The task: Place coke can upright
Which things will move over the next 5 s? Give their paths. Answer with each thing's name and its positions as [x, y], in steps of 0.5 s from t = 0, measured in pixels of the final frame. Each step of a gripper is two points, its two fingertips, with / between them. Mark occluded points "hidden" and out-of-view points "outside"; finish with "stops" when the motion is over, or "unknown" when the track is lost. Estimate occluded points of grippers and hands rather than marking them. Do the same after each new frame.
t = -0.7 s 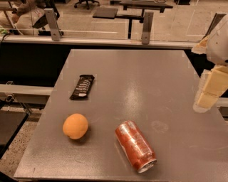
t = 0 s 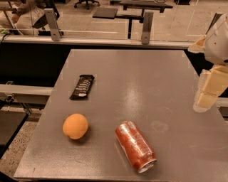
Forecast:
red coke can: [136, 146] [136, 146] [136, 146] [136, 146] [136, 146] [136, 146] [136, 146] [136, 146] [136, 146] [136, 146] [134, 138]
robot gripper: [189, 49]/[198, 110] [159, 54]/[183, 111] [136, 59]/[173, 115] [121, 76]/[173, 130] [108, 95]/[173, 142] [100, 115]/[174, 145] [98, 130]/[173, 144] [98, 140]/[173, 142] [100, 144]/[173, 141] [106, 151]/[173, 145] [111, 143]/[162, 142]

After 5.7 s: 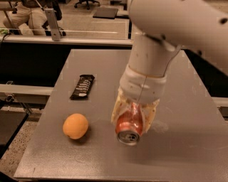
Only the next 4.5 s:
red coke can: [130, 123] [129, 101] [130, 87] [133, 87] [132, 89] [131, 91] [131, 93] [132, 94] [133, 96] [134, 97]
robot gripper: [113, 123]/[145, 132] [115, 96]/[139, 113] [122, 74]/[133, 100] [128, 74]/[130, 97] [129, 76]/[126, 96] [129, 79]/[126, 98] [130, 82]/[126, 100] [132, 84]/[128, 101] [133, 86]/[129, 103] [134, 87]/[129, 104]

